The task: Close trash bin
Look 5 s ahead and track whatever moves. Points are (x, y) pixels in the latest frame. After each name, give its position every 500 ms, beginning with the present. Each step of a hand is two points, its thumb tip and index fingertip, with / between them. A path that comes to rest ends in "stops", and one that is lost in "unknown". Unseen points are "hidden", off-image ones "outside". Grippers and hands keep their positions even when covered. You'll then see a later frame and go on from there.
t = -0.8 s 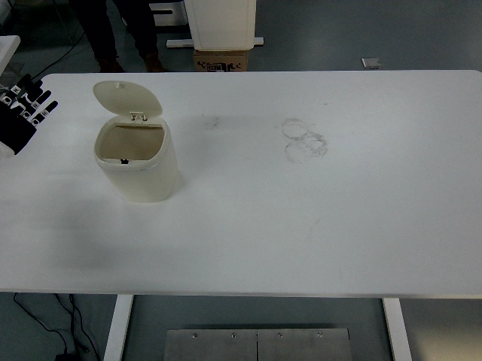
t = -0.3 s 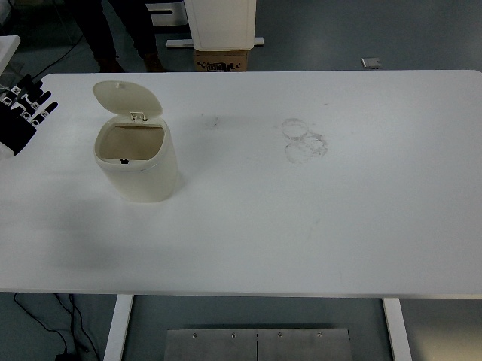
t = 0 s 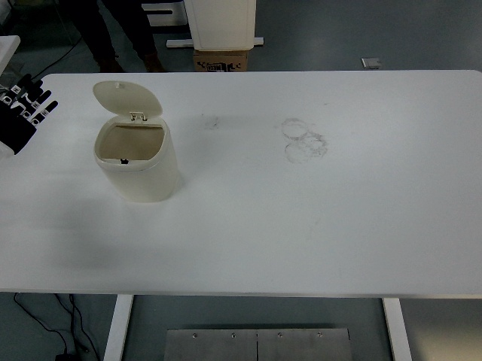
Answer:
cream trash bin lid: (127, 99) (127, 99) (127, 99) (127, 99) (127, 100) (127, 101) (127, 107) (128, 124) (130, 133) (131, 139) (131, 139)
black and white robot hand: (41, 83)/(29, 75) (41, 79)/(30, 72) (58, 79)/(50, 58) (80, 83)/(74, 49) (107, 90)/(107, 48) (120, 99)/(129, 50) (119, 124)/(141, 73) (132, 155)/(165, 107) (130, 170)/(166, 122) (121, 181)/(158, 136) (118, 165)/(153, 119)

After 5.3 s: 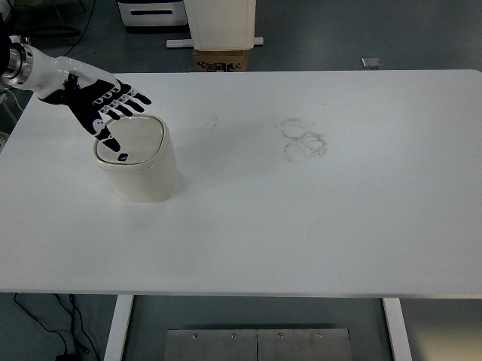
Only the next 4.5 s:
black and white robot hand: (118, 150)/(151, 103) (129, 92)/(143, 48) (90, 71)/(88, 35) (56, 68)/(36, 37) (63, 82)/(45, 63) (66, 106)/(49, 87) (68, 112)/(51, 95) stops

